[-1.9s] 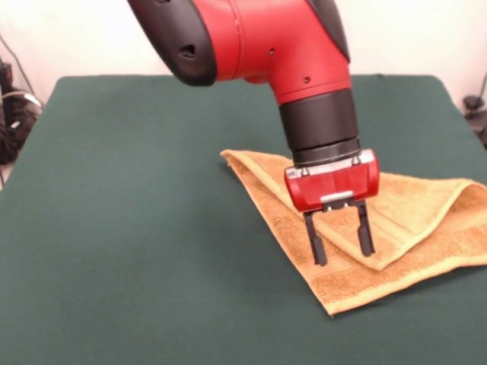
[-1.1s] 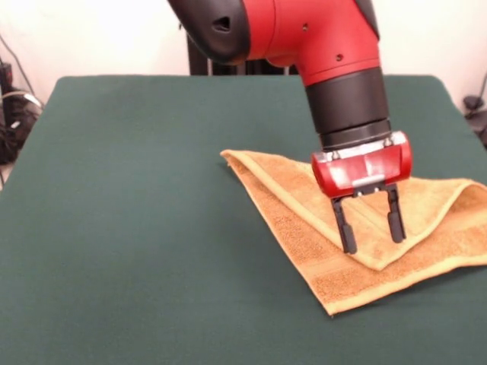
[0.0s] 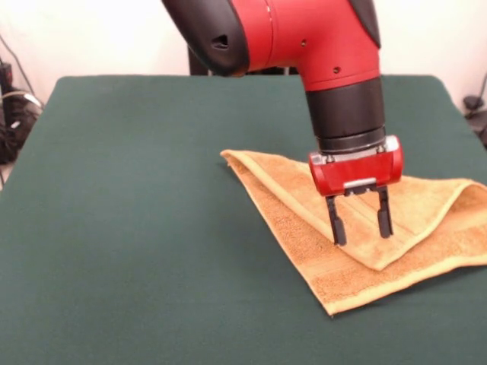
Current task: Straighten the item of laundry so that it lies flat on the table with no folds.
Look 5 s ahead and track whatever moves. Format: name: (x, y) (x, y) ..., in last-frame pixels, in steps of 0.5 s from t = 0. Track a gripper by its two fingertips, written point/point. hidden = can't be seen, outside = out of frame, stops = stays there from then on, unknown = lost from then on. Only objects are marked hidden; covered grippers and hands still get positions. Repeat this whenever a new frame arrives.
orange towel: (364, 224) (364, 224) (364, 224) (368, 228) (370, 232) stops
gripper: (385, 238)/(351, 243) (400, 237)/(365, 243) (401, 247)/(368, 252) (412, 254)/(378, 260) (402, 269)/(402, 269) (402, 269)/(402, 269) (438, 265)/(404, 270) (436, 267)/(403, 272) (408, 274)/(403, 274) (404, 276)/(404, 276) (399, 264)/(399, 264)

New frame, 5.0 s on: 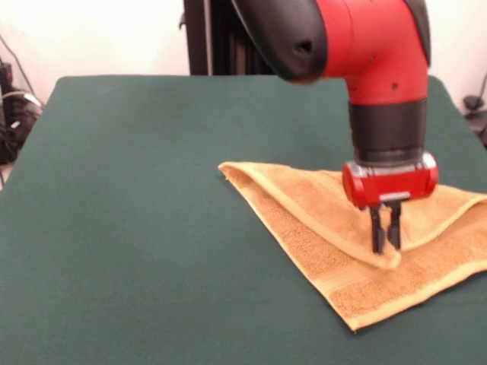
orange towel: (371, 234) (368, 230) (367, 226) (368, 220) (371, 212) (376, 206) (375, 205) (374, 199) (386, 174) (397, 150) (390, 151)
gripper: (395, 258)/(395, 258) (349, 202)/(349, 202) (328, 178)/(328, 178) (352, 176)/(352, 176) (383, 153)/(383, 153) (403, 114)/(403, 114) (398, 118)/(398, 118) (387, 123)/(387, 123) (402, 94)/(402, 94) (435, 48)/(435, 48) (436, 38)/(410, 36)

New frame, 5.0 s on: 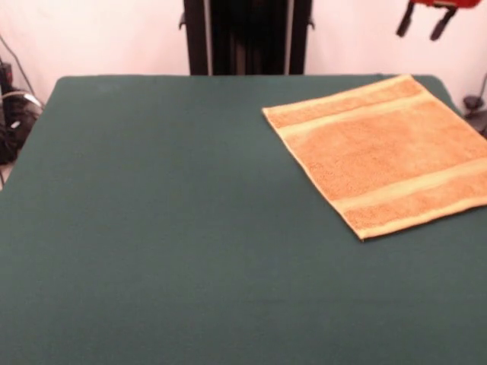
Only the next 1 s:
gripper: (433, 38)/(408, 36) (419, 34)/(392, 29) outside

